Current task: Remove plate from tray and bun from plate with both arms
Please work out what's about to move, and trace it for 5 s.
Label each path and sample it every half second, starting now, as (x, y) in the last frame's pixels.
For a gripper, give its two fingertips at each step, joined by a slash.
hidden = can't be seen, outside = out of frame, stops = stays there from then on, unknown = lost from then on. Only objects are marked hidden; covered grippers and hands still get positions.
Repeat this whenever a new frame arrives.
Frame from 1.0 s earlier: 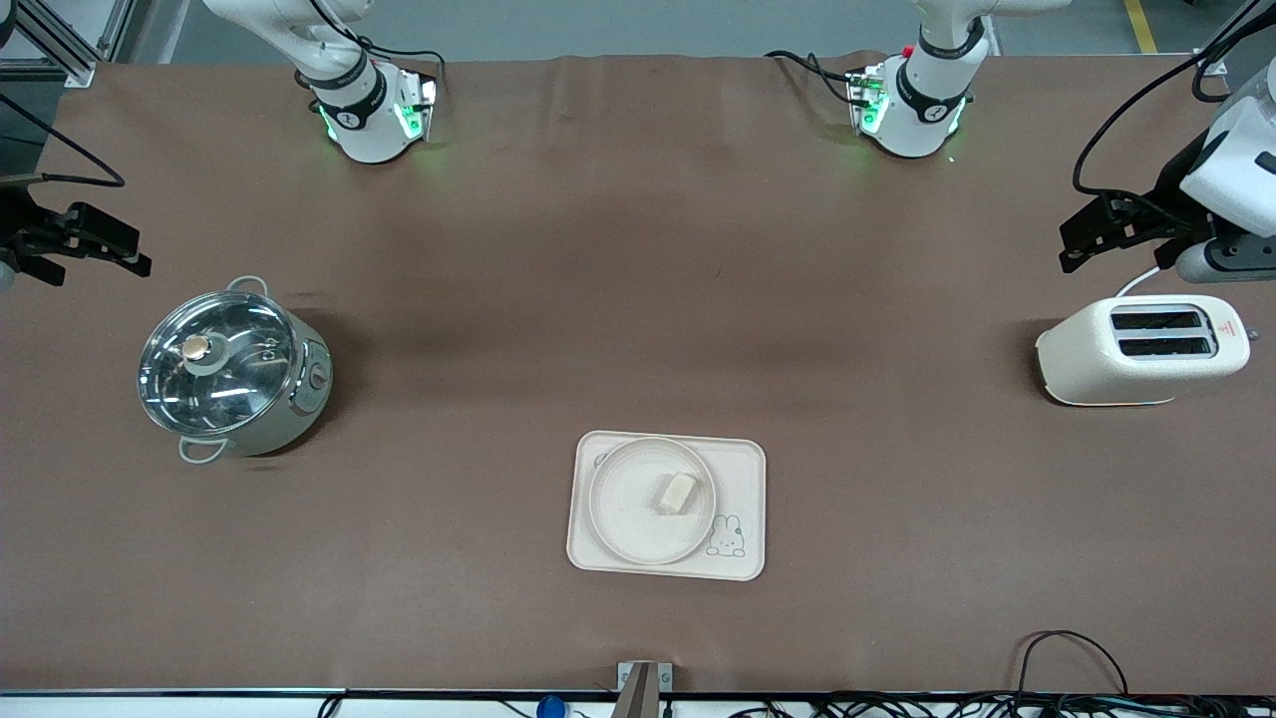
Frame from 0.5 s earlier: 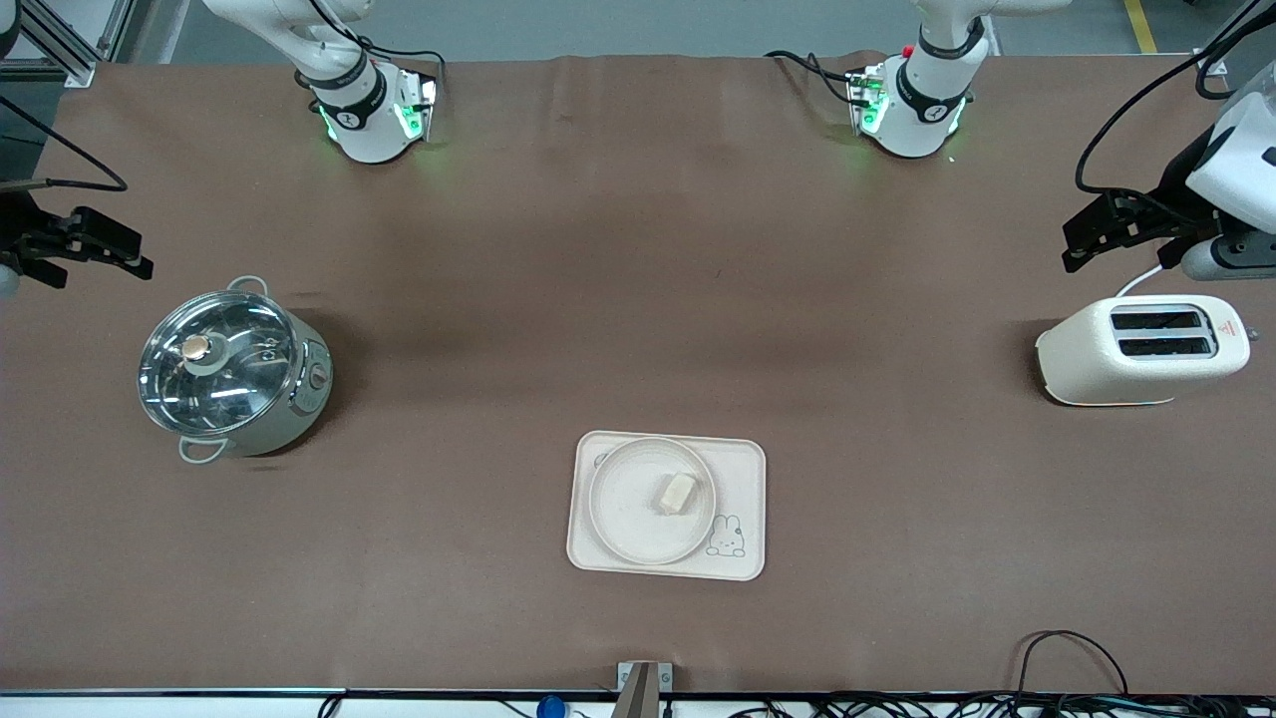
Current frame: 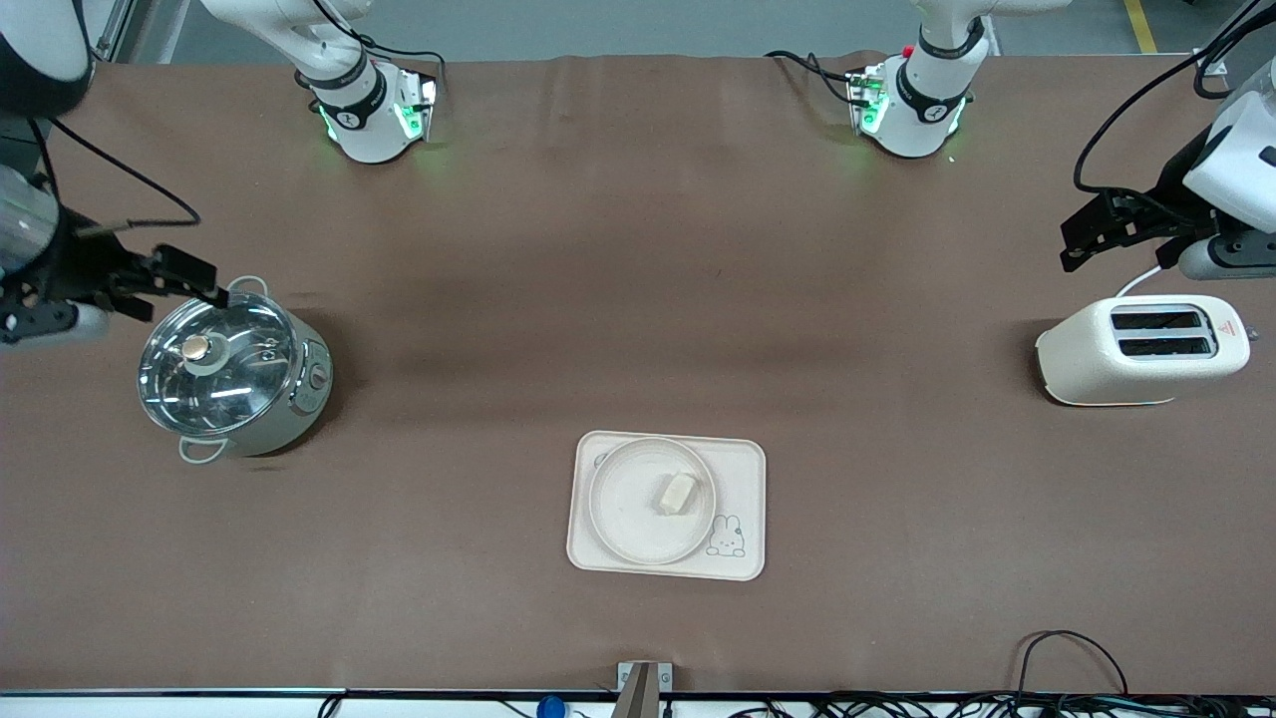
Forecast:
round cream plate: (652, 501) (652, 501) (652, 501) (652, 501) (652, 501) (653, 501) (655, 501) (651, 476) (652, 403) (658, 390) (665, 376)
small white bun: (678, 493) (678, 493) (678, 493) (678, 493) (678, 493) (679, 493) (682, 493) (675, 467) (674, 395) (680, 382) (687, 368)
robot's left gripper: (1069, 264)/(1157, 261) (1065, 264)/(1153, 262) (1067, 264)/(1154, 262) (1066, 264)/(1154, 262) (1066, 264)/(1154, 262) (1066, 264)/(1154, 262) (1066, 264)/(1154, 262) (1066, 264)/(1154, 262) (1037, 242)/(1122, 242) (891, 213)/(970, 213) (776, 302)/(842, 303)
robot's right gripper: (155, 315)/(225, 303) (322, 403)/(375, 398) (475, 443)/(521, 449) (557, 476)/(599, 482) (577, 489)/(596, 492) (587, 493)/(605, 495) (598, 499)/(600, 499) (593, 487)/(596, 487) (593, 392)/(595, 392) (616, 367)/(618, 367) (596, 376)/(622, 372)

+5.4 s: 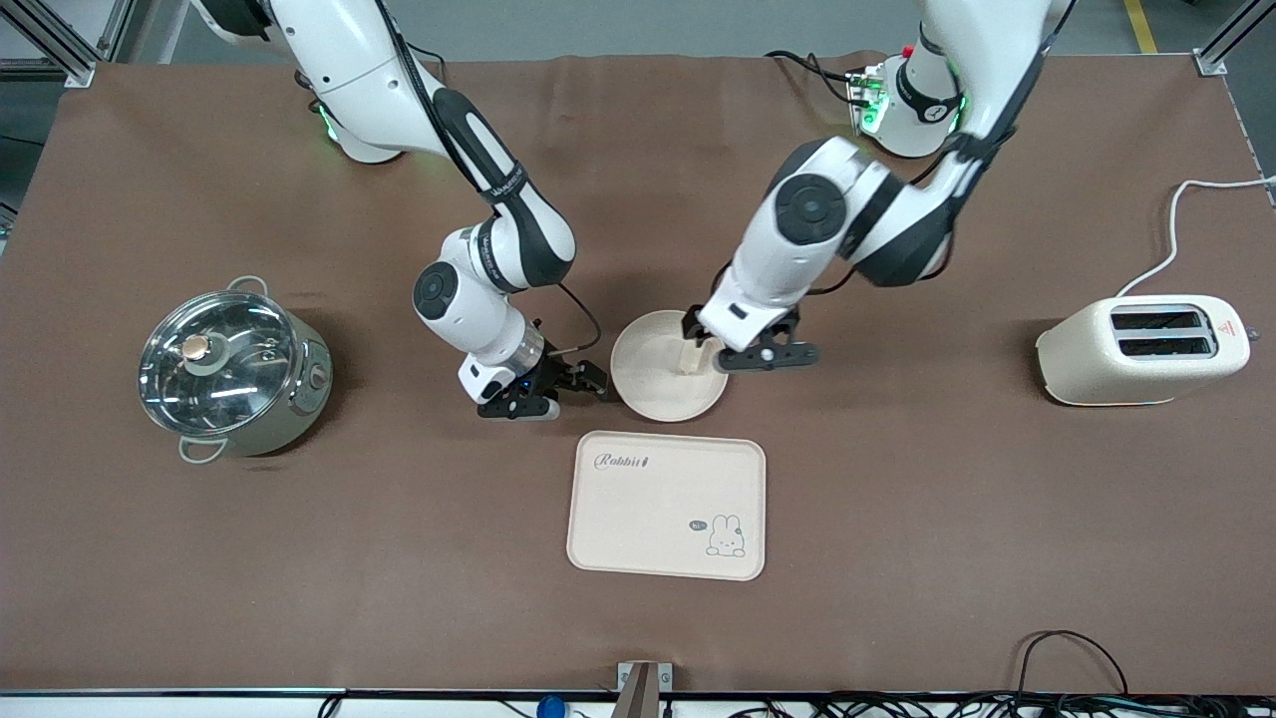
small white bun: (692, 357) hidden hidden hidden hidden (881, 413) (891, 430) (907, 445) stops
robot's left gripper: (698, 339)/(757, 336) (667, 353)/(720, 352) (672, 362)/(707, 361) (695, 374)/(701, 374) (823, 407)/(828, 408) (869, 411)/(893, 415) (894, 429)/(950, 440) (914, 427)/(975, 440) (994, 364)/(1075, 375) (1032, 288)/(1122, 290) (1078, 241)/(1173, 241)
robot's right gripper: (557, 398)/(602, 395) (466, 404)/(511, 407) (300, 382)/(361, 381) (149, 314)/(217, 313) (36, 275)/(119, 276) stops

